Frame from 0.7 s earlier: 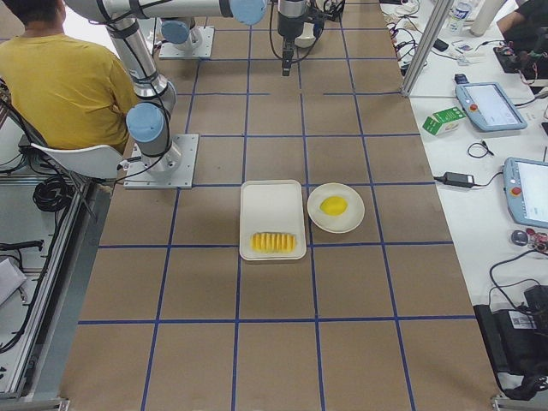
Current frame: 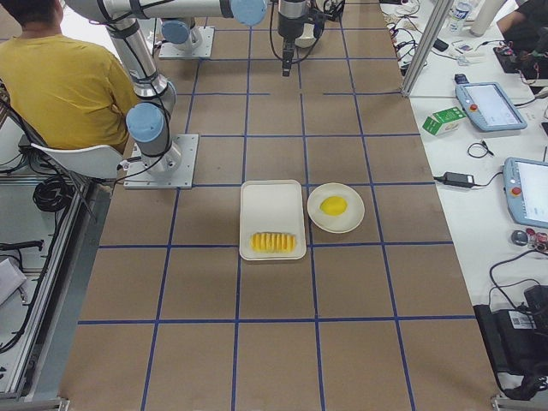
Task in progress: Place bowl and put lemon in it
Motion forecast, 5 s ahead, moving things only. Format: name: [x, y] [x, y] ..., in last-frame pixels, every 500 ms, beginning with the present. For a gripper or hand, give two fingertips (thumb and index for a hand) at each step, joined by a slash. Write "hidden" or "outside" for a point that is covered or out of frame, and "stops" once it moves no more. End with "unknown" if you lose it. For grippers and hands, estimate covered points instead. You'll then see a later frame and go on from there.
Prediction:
yellow lemon: [334, 205] [334, 205] [334, 205] [334, 205] [334, 205] [334, 205] [332, 205] [329, 185] [325, 159] [320, 131] [315, 103]
left gripper: [286, 76]/[286, 71] [301, 103]/[302, 98] [316, 138]/[317, 131] [334, 184]/[333, 175] [337, 205]/[336, 195] [335, 211]/[334, 201] [334, 211]/[333, 201] [330, 191]/[329, 181] [325, 164]/[325, 155] [319, 136]/[319, 127] [313, 107]/[314, 100]
right gripper: outside outside outside [302, 32]/[302, 26] [303, 30]/[303, 26] [304, 30]/[304, 26] [305, 32]/[305, 29] [304, 45]/[304, 41] [302, 61]/[302, 58] outside outside

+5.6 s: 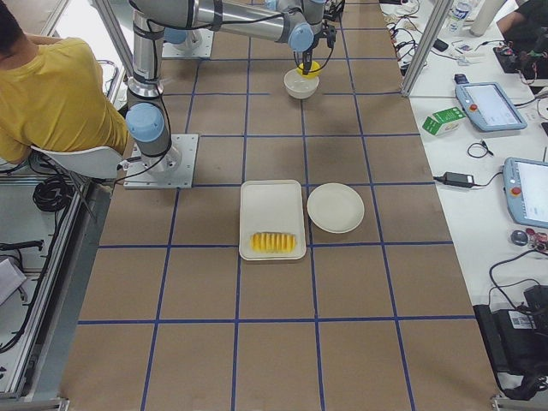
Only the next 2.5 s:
yellow lemon: [308, 69] [309, 77] [306, 81] [300, 83] stops
left gripper: [307, 74]/[307, 67] [307, 81]/[308, 74] [303, 84]/[305, 78] [297, 87]/[299, 80] [298, 85]/[300, 78] [302, 82]/[303, 75]
human hand: outside [5, 39]/[1, 32] [13, 40]/[9, 32] [24, 41]/[22, 32] [30, 45]/[27, 35] [33, 50]/[30, 39]

